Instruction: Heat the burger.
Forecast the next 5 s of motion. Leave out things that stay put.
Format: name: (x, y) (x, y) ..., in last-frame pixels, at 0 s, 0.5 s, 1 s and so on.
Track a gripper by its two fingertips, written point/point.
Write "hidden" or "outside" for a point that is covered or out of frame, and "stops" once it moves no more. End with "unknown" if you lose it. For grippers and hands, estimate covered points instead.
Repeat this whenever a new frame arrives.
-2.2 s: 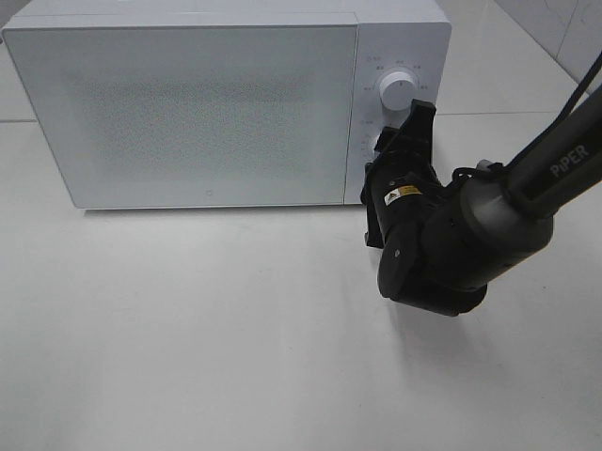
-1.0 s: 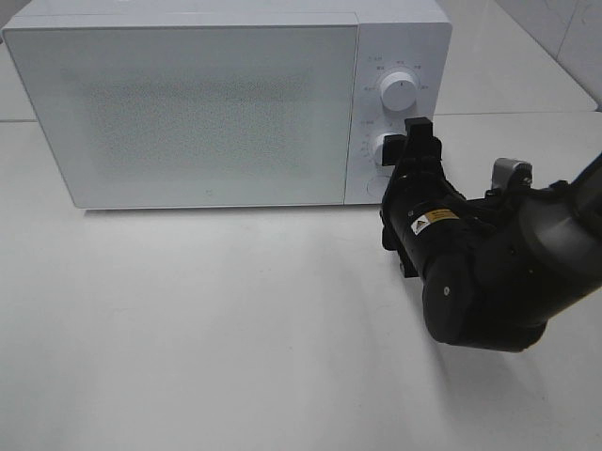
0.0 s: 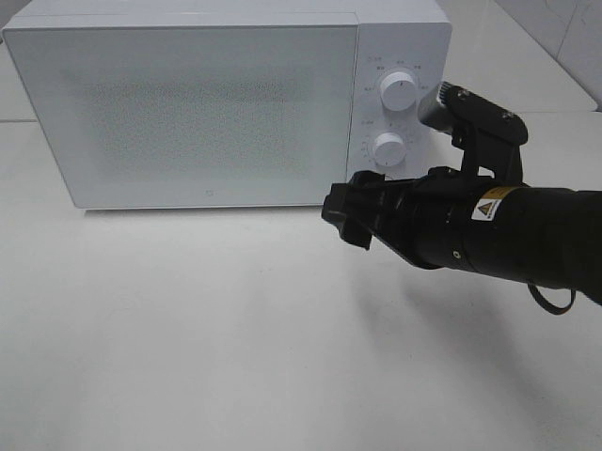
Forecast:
black robot gripper: (360, 179)/(332, 212) (376, 288)/(355, 330) (457, 269)/(438, 318) (588, 274)/(563, 318) outside outside outside outside outside outside outside

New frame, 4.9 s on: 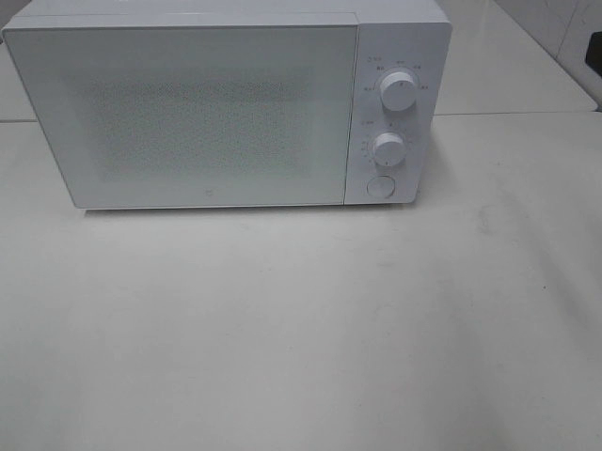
black robot gripper: outside outside (457, 222)/(450, 273) (447, 218)/(436, 260) (431, 212)/(414, 238) (445, 216)/(437, 237) (458, 208)/(457, 229) (447, 183)/(446, 204) (416, 178)/(416, 195) (394, 181)/(394, 196) (389, 179)/(389, 192)

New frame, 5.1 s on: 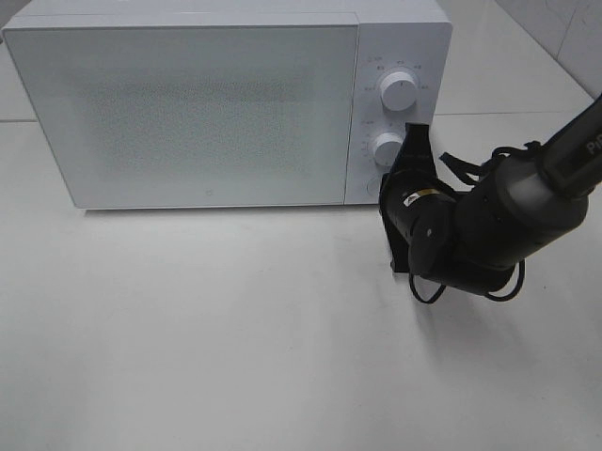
white microwave door: (191, 116) (191, 116) (191, 116) (171, 157) (133, 196) (120, 205) stops
black robot gripper: (388, 179)/(388, 192) (383, 181)/(383, 193) (379, 181)/(379, 193) (378, 180)/(378, 192) (378, 180)/(378, 192) (383, 182)/(383, 193) (383, 189)/(384, 201) (369, 212)/(372, 220) (364, 227)/(368, 234) (370, 228)/(378, 236) (376, 230)/(387, 238)

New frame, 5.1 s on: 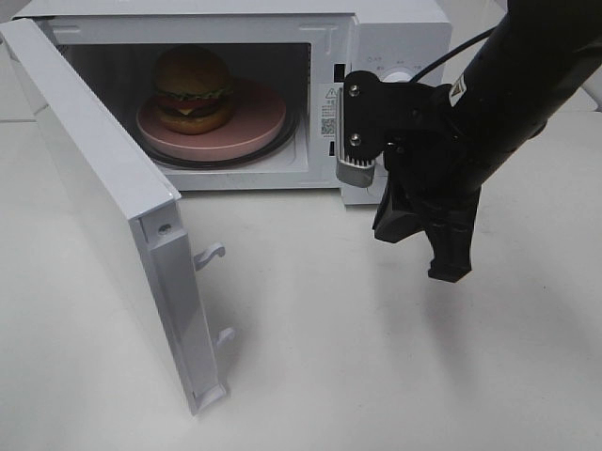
black robot gripper: (378, 230)/(389, 239) (379, 220)/(391, 225) (382, 227)/(391, 232) (356, 219)/(378, 223) (313, 202)/(338, 207) (272, 189)/(293, 194) (243, 181)/(259, 189) (225, 172)/(234, 192) (223, 148)/(229, 178) (227, 147)/(230, 163) (232, 148)/(235, 164)

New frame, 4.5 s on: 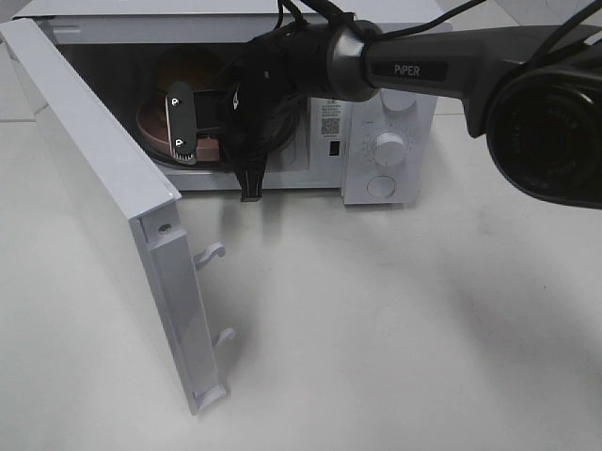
pink plate: (212, 119) (214, 121) (217, 123) (213, 124) (214, 124) (218, 128) (225, 138) (254, 155) (290, 174) (341, 196) (410, 203)
burger: (193, 90) (195, 91) (198, 92) (193, 91) (195, 90) (194, 95) (192, 106) (219, 120) (256, 134) (308, 149) (383, 152)
black robot gripper: (227, 147)/(230, 163) (232, 148)/(235, 164) (237, 150)/(240, 164) (244, 145)/(246, 159) (253, 141)/(255, 156) (264, 144)/(266, 159) (279, 154)/(281, 170) (312, 175)/(313, 191) (354, 198)/(355, 214) (411, 229)/(409, 246) (472, 239)/(470, 257)

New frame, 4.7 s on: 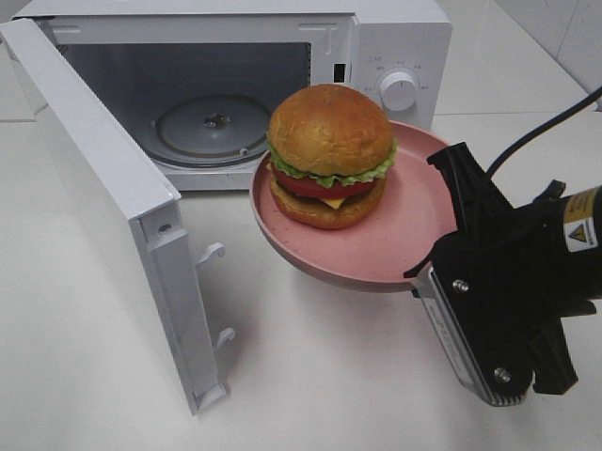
pink plate: (363, 205) (441, 202) (519, 199) (598, 193) hidden hidden hidden hidden (600, 329) stops
burger: (330, 156) (418, 149) (507, 143) (600, 147) hidden hidden hidden hidden hidden hidden hidden
black robot gripper: (435, 242)/(432, 260) (497, 237)/(495, 254) (558, 231)/(558, 249) (600, 221)/(600, 239) outside (600, 324)/(600, 343) (598, 331)/(595, 353) (595, 338)/(588, 363) (590, 336)/(574, 370) (578, 319)/(554, 358) (566, 315)/(544, 355)

